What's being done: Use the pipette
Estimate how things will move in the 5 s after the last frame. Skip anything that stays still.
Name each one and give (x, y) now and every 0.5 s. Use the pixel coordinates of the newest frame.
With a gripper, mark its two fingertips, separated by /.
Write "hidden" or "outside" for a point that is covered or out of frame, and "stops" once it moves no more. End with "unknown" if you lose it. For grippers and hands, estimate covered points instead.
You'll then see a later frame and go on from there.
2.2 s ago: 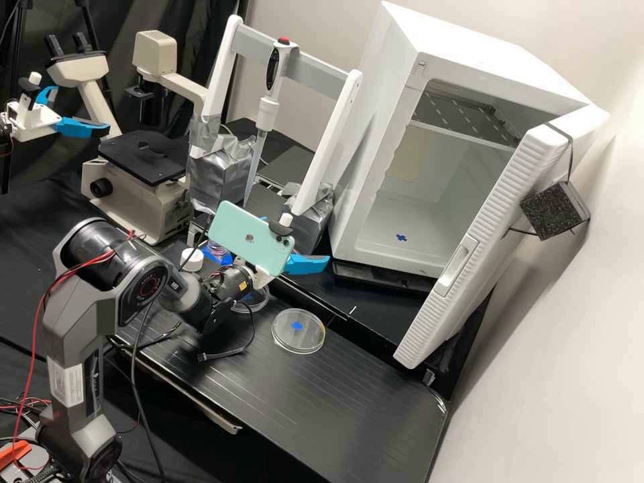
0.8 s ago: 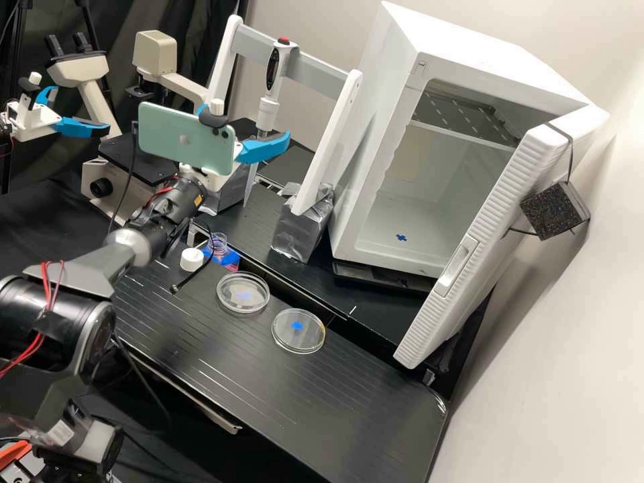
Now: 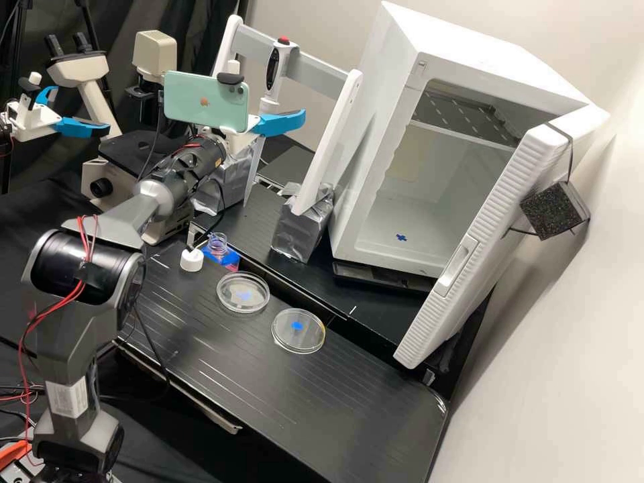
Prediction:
white pipette with red button: (268, 111) (268, 111) (268, 111) (268, 111) (270, 112) (269, 111) (264, 108) (269, 102) (275, 102) (269, 122) (257, 139)
robot's right gripper: (271, 103)/(257, 100) (279, 107)/(264, 103) (281, 103)/(266, 100) (280, 106)/(266, 103) (280, 107)/(266, 104) (280, 107)/(266, 104) (274, 104)/(259, 99) (281, 85)/(266, 79) (285, 101)/(270, 93) (280, 122)/(265, 114) (263, 137)/(248, 130)

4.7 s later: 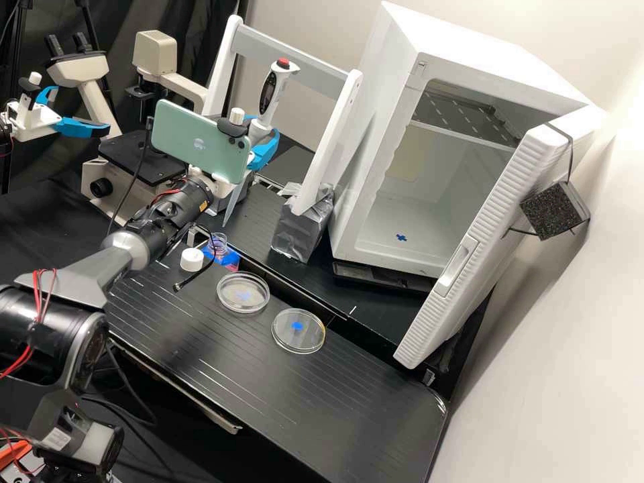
white pipette with red button: (259, 132) (255, 145) (249, 160) (237, 175) (230, 187) (237, 186) (246, 173) (255, 161) (263, 176) (280, 190) (268, 182)
robot's right gripper: (269, 131)/(254, 123) (264, 143)/(249, 136) (263, 160)/(249, 152) (246, 165)/(231, 157) (238, 185)/(225, 178) (242, 188)/(229, 182) (254, 157)/(240, 149) (263, 144)/(247, 136) (271, 173)/(254, 166) (299, 187)/(282, 178) (281, 181)/(264, 174)

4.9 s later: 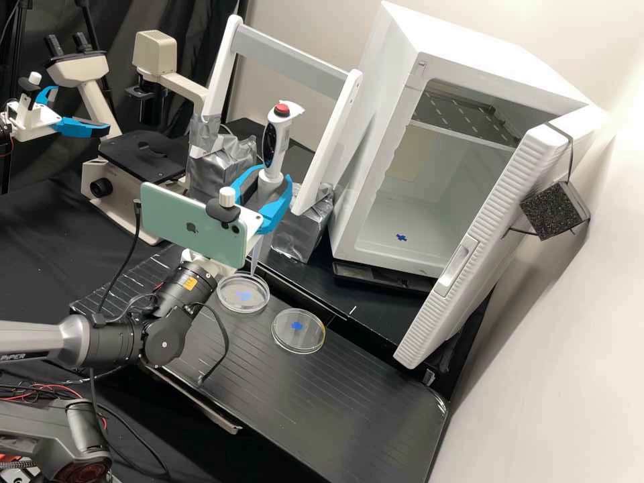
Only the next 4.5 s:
white pipette with red button: (269, 183) (264, 180) (259, 140) (255, 89) (259, 95) (263, 102) (265, 107) stops
robot's right gripper: (285, 183)/(268, 175) (280, 184)/(262, 176) (281, 146)/(263, 140) (273, 87)/(256, 82) (274, 93)/(259, 88) (278, 98)/(263, 93) (279, 102)/(264, 97) (302, 108)/(228, 86) (296, 122)/(221, 99) (329, 169)/(256, 125)

